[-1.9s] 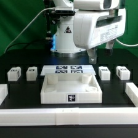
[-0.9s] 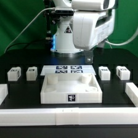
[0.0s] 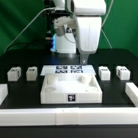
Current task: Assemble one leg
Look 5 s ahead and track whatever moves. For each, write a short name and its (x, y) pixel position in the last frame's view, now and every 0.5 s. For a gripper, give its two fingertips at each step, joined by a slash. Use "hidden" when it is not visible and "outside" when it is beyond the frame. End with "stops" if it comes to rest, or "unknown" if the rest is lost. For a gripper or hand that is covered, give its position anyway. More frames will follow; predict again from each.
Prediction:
white square tabletop: (71, 88) (71, 88) (71, 88) (71, 88) (71, 88) (71, 88) (70, 87) (70, 87) (77, 91) (100, 96) (104, 99)
gripper: (82, 63)/(79, 55) (68, 66)/(67, 57) (66, 71)/(65, 62) (63, 73)/(62, 65) (68, 79)/(67, 70) (68, 81)/(68, 74) (68, 78)/(68, 77) (68, 78)/(68, 77) (73, 81)/(73, 80) (94, 86)/(93, 85) (97, 89)/(97, 88)

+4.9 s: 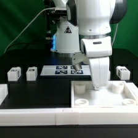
gripper: (97, 88)/(97, 87) (98, 89)/(98, 88) (99, 91)/(97, 86) (99, 94)/(97, 84) (99, 93)/(97, 83) (107, 68)/(111, 62) (107, 67)/(114, 62) (107, 67)/(114, 62) (106, 67)/(117, 62) (116, 65)/(136, 63) (117, 66)/outside

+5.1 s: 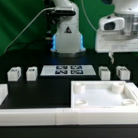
white table leg with tags: (123, 73) (123, 73) (123, 73) (123, 73) (123, 73) (123, 73) (123, 73) (124, 66) (125, 57) (130, 50) (133, 49)
gripper: (117, 65)/outside (119, 64)/outside (117, 65)/(136, 65) (116, 69)/(134, 69) (116, 72)/(134, 71) (116, 72)/(133, 72) (121, 72)/(128, 72) (121, 72)/(128, 72) (121, 71)/(129, 71) (126, 48)/(135, 48) (129, 48)/outside

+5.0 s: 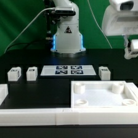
white table leg with tags: (133, 49) (137, 38) (137, 49) (137, 55) (136, 57) (135, 59) (129, 67) (130, 72) (131, 80) (133, 83) (133, 85)
gripper: (129, 48)/outside outside (133, 50)/outside outside (130, 53)/outside (129, 52)/outside (121, 63)/(132, 62) (124, 63)/(136, 62) (123, 73)/(134, 72) (129, 78)/outside (126, 77)/(137, 76)

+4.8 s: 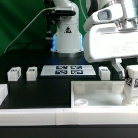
white table leg with tags: (134, 85) (132, 85) (131, 88) (131, 89) stops
gripper: (127, 78)/outside (125, 78)/(136, 76) (124, 82)/(135, 80) (124, 83)/(135, 81) (118, 84)/outside (117, 84)/outside (117, 84)/outside (118, 77)/outside (120, 78)/outside (124, 74)/outside (127, 78)/outside

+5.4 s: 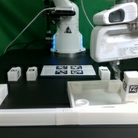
white square tabletop: (102, 98) (102, 98) (102, 98) (103, 97) (104, 97) (105, 98) stops
white table leg with tags: (131, 89) (131, 89) (131, 89) (132, 89) (131, 89) (129, 89) (133, 89) (135, 89) (133, 90) stops
gripper: (123, 77)/outside (121, 84)/outside (122, 86)/outside (129, 85)/outside (125, 86)/outside (122, 85)/(135, 86) (132, 82)/outside (135, 82)/outside (132, 82)/outside (126, 85)/outside (127, 86)/outside

